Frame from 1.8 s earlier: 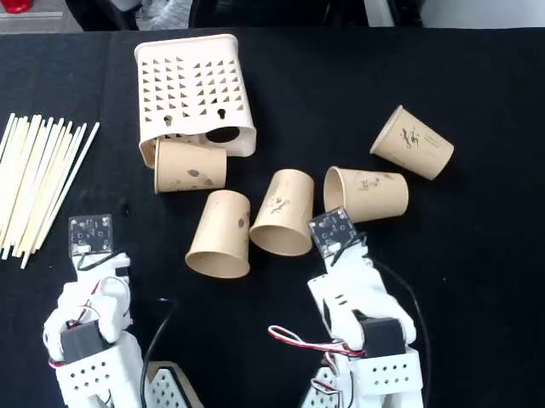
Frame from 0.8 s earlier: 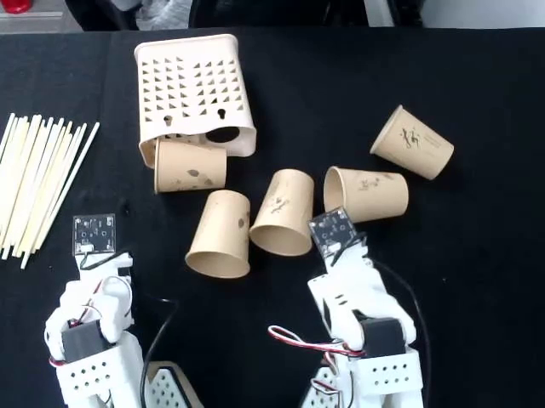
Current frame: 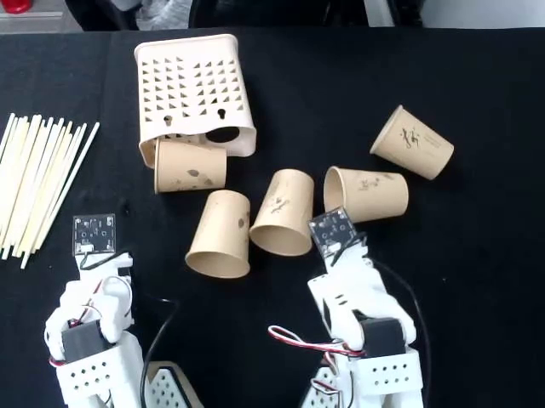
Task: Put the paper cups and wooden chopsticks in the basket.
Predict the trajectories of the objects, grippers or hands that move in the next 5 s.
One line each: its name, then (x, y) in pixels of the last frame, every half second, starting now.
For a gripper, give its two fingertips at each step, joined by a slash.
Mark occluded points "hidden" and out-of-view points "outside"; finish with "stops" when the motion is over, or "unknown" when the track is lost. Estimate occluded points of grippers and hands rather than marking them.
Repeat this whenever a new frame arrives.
right gripper: (340, 280)/(349, 276) (340, 280)/(349, 276) (340, 280)/(349, 276) (340, 280)/(349, 276) (345, 263)/(355, 258) (358, 214)/(367, 207) (305, 161)/(322, 143) (267, 153)/(287, 129) (236, 143)/(258, 117) (232, 134)/(250, 110) (229, 126)/(240, 112)

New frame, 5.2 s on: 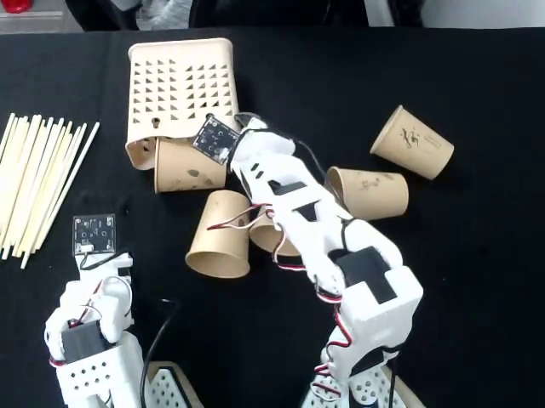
beige perforated basket: (183, 102) (168, 129) (166, 158) (167, 163) (168, 144) (168, 137) (168, 130) stops
brown paper cup: (189, 166) (184, 218) (167, 265) stops
brown paper cup: (221, 235) (231, 244) (230, 244) (230, 244) (230, 244) (230, 244) (230, 244) (230, 244) (230, 244) (228, 245) (223, 251)
right gripper: (227, 123)/(235, 116) (218, 133)/(224, 125) (216, 146)/(223, 141) (223, 150)/(230, 145) (227, 127)/(236, 124) (226, 137)/(243, 126) (225, 146)/(251, 127) (227, 184)/(249, 161) (233, 242)/(241, 217) (237, 257)/(242, 239) (239, 248)/(246, 239)

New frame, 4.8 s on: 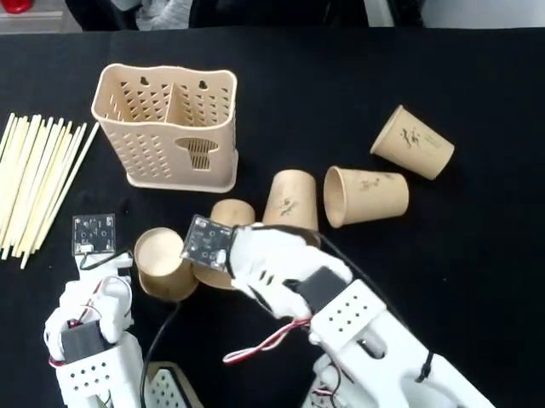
brown paper cup: (166, 264) (166, 275) (168, 275) (168, 275) (168, 275) (168, 275) (168, 275) (168, 275) (168, 275) (168, 275) (176, 272)
brown paper cup: (227, 246) (219, 258) (227, 208) (204, 128) (189, 63) (195, 73) (193, 97) (197, 110) stops
right gripper: (239, 248)/(246, 239) (238, 247)/(245, 240) (253, 201)/(261, 194) (231, 122)/(239, 116) (215, 59)/(224, 54) (218, 71)/(227, 66) (215, 92)/(230, 84) (210, 122)/(232, 104) (195, 188)/(208, 156) (180, 254)/(185, 208) (184, 290)/(188, 238)

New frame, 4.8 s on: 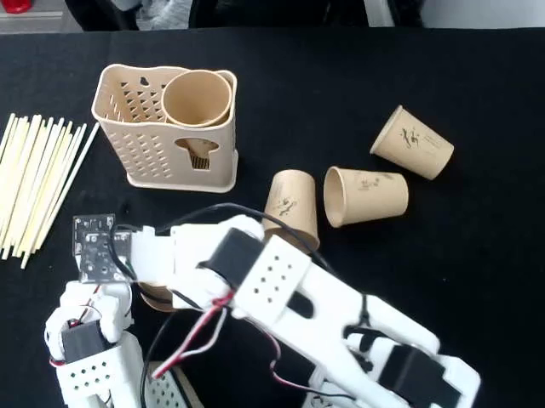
brown paper cup: (168, 275) (189, 269) (210, 264) (233, 258) (233, 258) (233, 258) (233, 258) (222, 278) (205, 284) (182, 279) (181, 281)
right gripper: (170, 294)/(171, 240) (205, 283)/(212, 235) (240, 272)/(253, 231) (268, 247)/(287, 212) (236, 247)/(263, 217) (207, 256)/(240, 234) (195, 255)/(228, 240) (199, 252)/(224, 240) (204, 247)/(229, 235) (214, 258)/(243, 241) (197, 298)/(222, 270)

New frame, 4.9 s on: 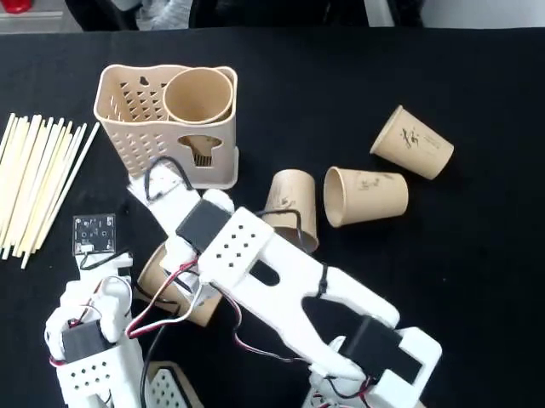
brown paper cup: (181, 281) (181, 280) (181, 280) (190, 274) (190, 274) (194, 277) (217, 291) (260, 309) (259, 312) (261, 323) (263, 326)
right gripper: (196, 295)/(222, 269) (199, 310)/(221, 277) (203, 325)/(219, 285) (249, 275)/(274, 247) (207, 275)/(228, 242) (176, 277)/(195, 241) (196, 289)/(216, 255) (240, 285)/(264, 250) (246, 297)/(271, 263) (234, 318)/(254, 289) (235, 328)/(252, 300)

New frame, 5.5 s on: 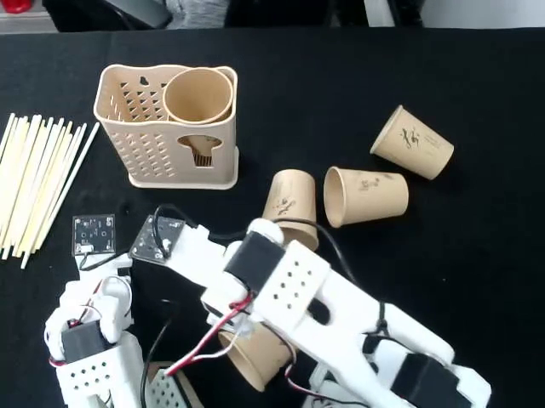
brown paper cup: (261, 346) (268, 340) (268, 340) (270, 343) (285, 335) (258, 360) (232, 226) (215, 147) (207, 108) (200, 74) (197, 62)
right gripper: (247, 332)/(256, 306) (244, 360)/(249, 331) (244, 359)/(249, 331) (244, 353)/(250, 334) (267, 337)/(272, 326) (266, 340)/(271, 331) (254, 211)/(263, 203) (241, 136)/(252, 129) (232, 103)/(242, 98) (225, 74)/(233, 70) (222, 62)/(231, 58)

